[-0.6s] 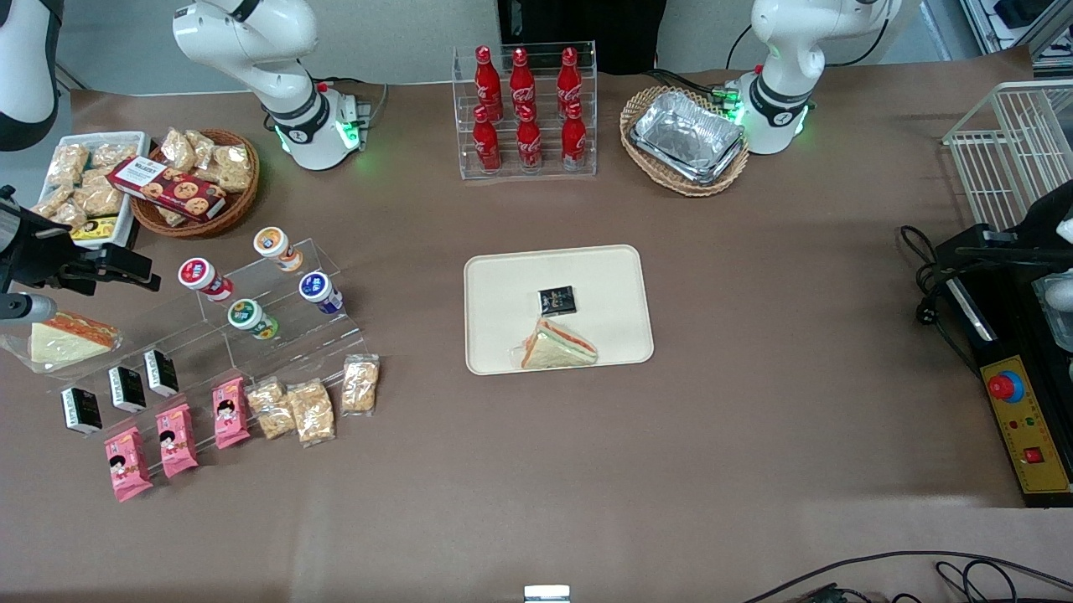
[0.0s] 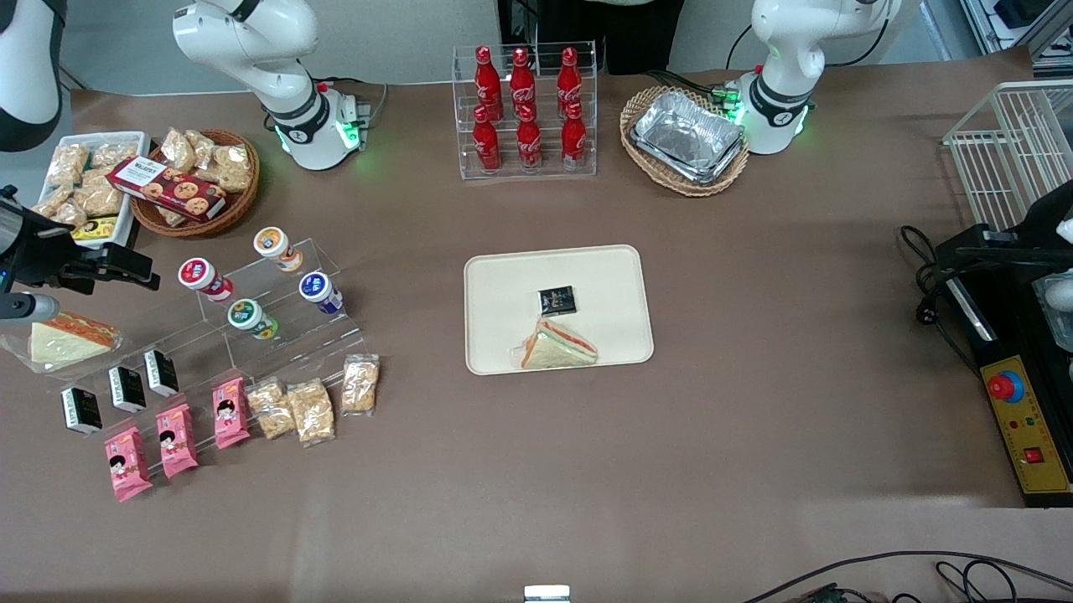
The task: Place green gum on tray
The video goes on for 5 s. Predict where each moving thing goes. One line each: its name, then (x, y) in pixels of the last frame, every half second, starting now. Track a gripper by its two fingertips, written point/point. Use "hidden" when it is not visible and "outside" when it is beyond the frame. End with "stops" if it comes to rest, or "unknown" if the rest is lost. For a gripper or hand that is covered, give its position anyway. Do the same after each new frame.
green gum bottle: (253, 318) (253, 318) (253, 318) (253, 318) (253, 318) (253, 318) (253, 318) (253, 318) (252, 318) (237, 312) (222, 307)
gripper: (98, 288)/(157, 284) (91, 282)/(153, 278) (96, 275)/(158, 270) (109, 263)/(170, 255) (153, 276)/(208, 269) (181, 302)/(231, 292) (215, 315)/(261, 306) (225, 315)/(269, 307) (229, 316)/(269, 310) (237, 317)/(265, 312) (227, 321)/(255, 315)

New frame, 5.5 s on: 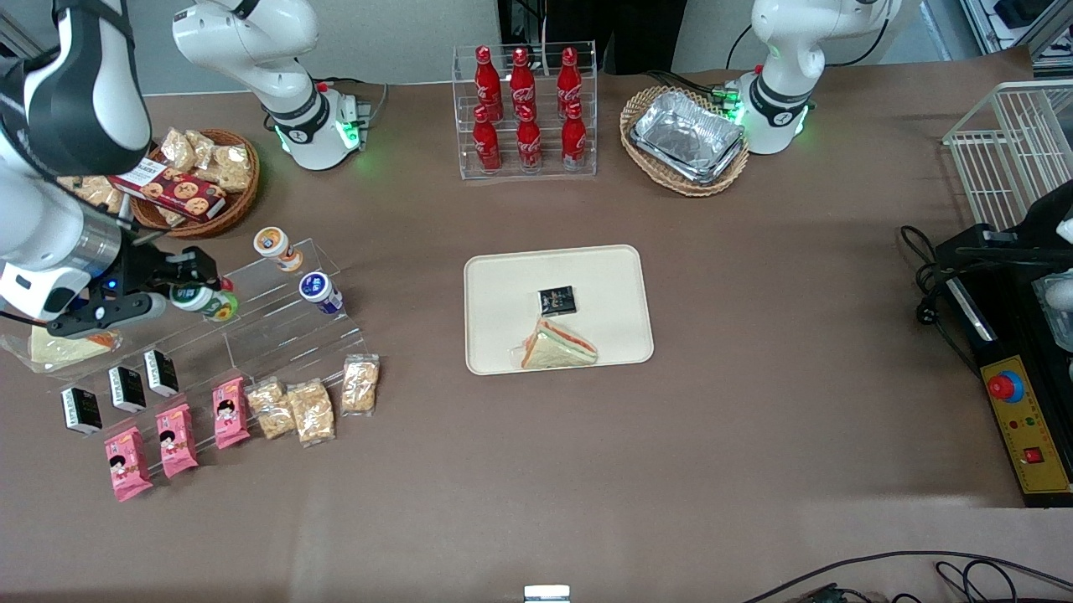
green gum bottle: (206, 301) (267, 281) (339, 264) (408, 269) (456, 274) (474, 273) stops
gripper: (184, 296)/(217, 286) (245, 270)/(280, 264) (310, 250)/(345, 247) (399, 256)/(431, 256) (446, 261)/(474, 262) (458, 262)/(484, 264) (468, 263)/(493, 264) (472, 262)/(497, 263) (465, 261)/(502, 263) (456, 268)/(497, 270) (348, 260)/(400, 261)

